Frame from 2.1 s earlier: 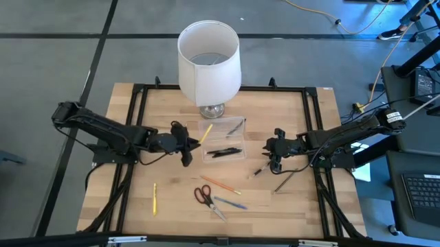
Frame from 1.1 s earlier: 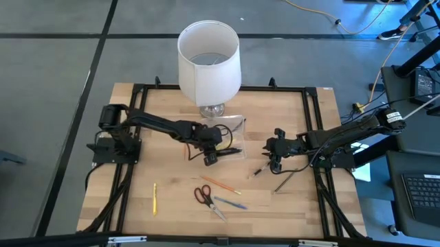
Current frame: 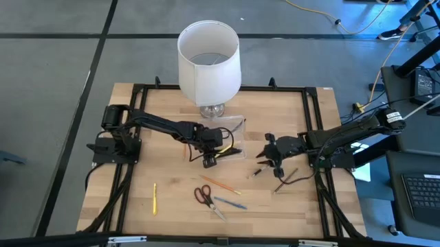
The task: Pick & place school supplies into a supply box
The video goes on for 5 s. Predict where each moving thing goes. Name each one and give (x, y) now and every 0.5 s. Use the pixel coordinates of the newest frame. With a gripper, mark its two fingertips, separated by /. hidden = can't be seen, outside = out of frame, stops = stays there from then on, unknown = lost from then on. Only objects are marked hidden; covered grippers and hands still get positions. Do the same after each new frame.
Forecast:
clear pen with black grip: (260, 169) (260, 169) (260, 169) (260, 169) (260, 169) (259, 170) (252, 166) (241, 159) (229, 153) (222, 152) (221, 152)
robot's left gripper: (214, 150)/(215, 155) (217, 147)/(217, 152) (212, 145)/(212, 149) (211, 145)/(211, 149) (211, 145)/(211, 149) (211, 145)/(211, 149) (211, 145)/(211, 149) (210, 142)/(210, 146) (204, 143)/(204, 146) stops
robot's right gripper: (258, 164)/(256, 159) (258, 173)/(255, 167) (258, 176)/(255, 171) (258, 178)/(256, 173) (259, 176)/(257, 171) (258, 176)/(258, 174) (259, 175)/(258, 174) (248, 166)/(248, 164) (224, 156)/(224, 154) (221, 151)/(221, 149) (222, 152)/(222, 150)

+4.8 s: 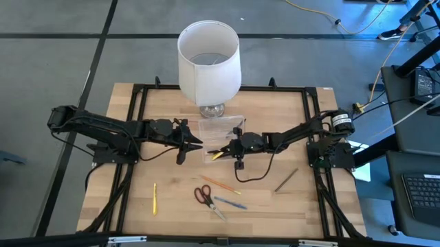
robot's right gripper: (222, 152)/(222, 150) (222, 152)/(222, 150) (222, 153)/(222, 148) (223, 153)/(222, 147) (249, 154)/(248, 148) (258, 132)/(258, 126) (250, 123)/(249, 118) (244, 123)/(243, 118) stops

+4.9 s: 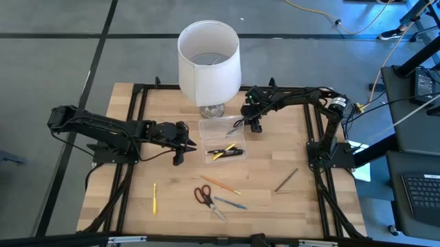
black pen: (236, 128) (242, 122) (249, 123) (255, 124) (256, 124) (256, 125) (256, 125) (256, 126) stops
robot's right gripper: (245, 126)/(244, 121) (247, 124)/(246, 123) (251, 126)/(251, 125) (265, 128)/(265, 127) (270, 132)/(271, 130) (269, 131)/(270, 129) (269, 131)/(269, 129) (270, 134)/(271, 131) (272, 136)/(272, 134) (271, 136)/(272, 134) (266, 136)/(267, 131)

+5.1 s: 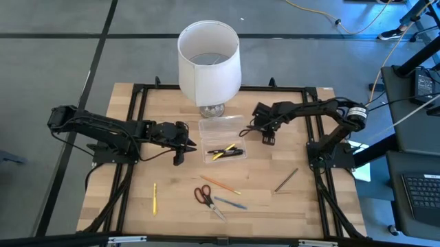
black pen: (257, 128) (256, 127) (254, 128) (257, 132) (252, 139) (232, 146) (226, 152) stops
robot's right gripper: (264, 135)/(265, 130) (261, 135)/(262, 129) (263, 133)/(263, 132) (271, 133)/(271, 132) (263, 141)/(263, 139) (232, 146)/(232, 144) (228, 153)/(228, 151) (229, 154)/(229, 153) (229, 156)/(229, 151) (245, 155)/(244, 150) (253, 151)/(253, 147)

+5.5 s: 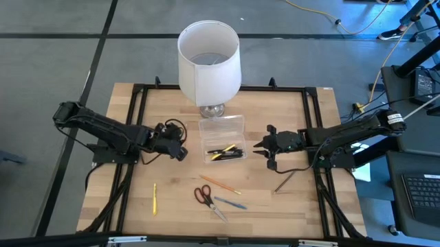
orange pencil: (186, 142) (186, 142) (186, 142) (186, 142) (186, 142) (185, 144) (185, 147) (185, 149) (182, 150) (179, 151) (177, 152)
robot's left gripper: (182, 138)/(184, 141) (180, 142)/(183, 144) (181, 143)/(184, 146) (179, 143)/(187, 147) (181, 145)/(189, 147) (180, 145)/(185, 148) (181, 148)/(182, 149) (179, 154)/(180, 154) (177, 157)/(177, 157) (172, 158)/(173, 158) (171, 159)/(175, 162)

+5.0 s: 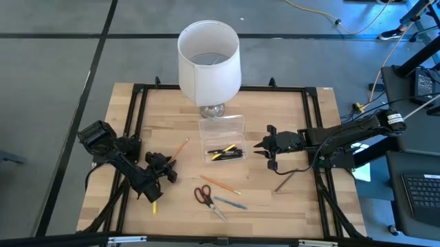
orange pencil: (177, 152) (177, 153) (177, 153) (178, 155) (176, 155) (175, 155) (178, 156) (186, 166) (197, 170) (210, 162) (220, 155)
robot's left gripper: (171, 159)/(175, 162) (171, 160)/(175, 163) (172, 160)/(175, 163) (173, 160)/(174, 161) (170, 160)/(171, 160) (171, 158)/(171, 159) (173, 159)/(173, 159) (180, 169)/(180, 169) (201, 173)/(201, 174) (212, 153)/(213, 153) (219, 151)/(219, 152)

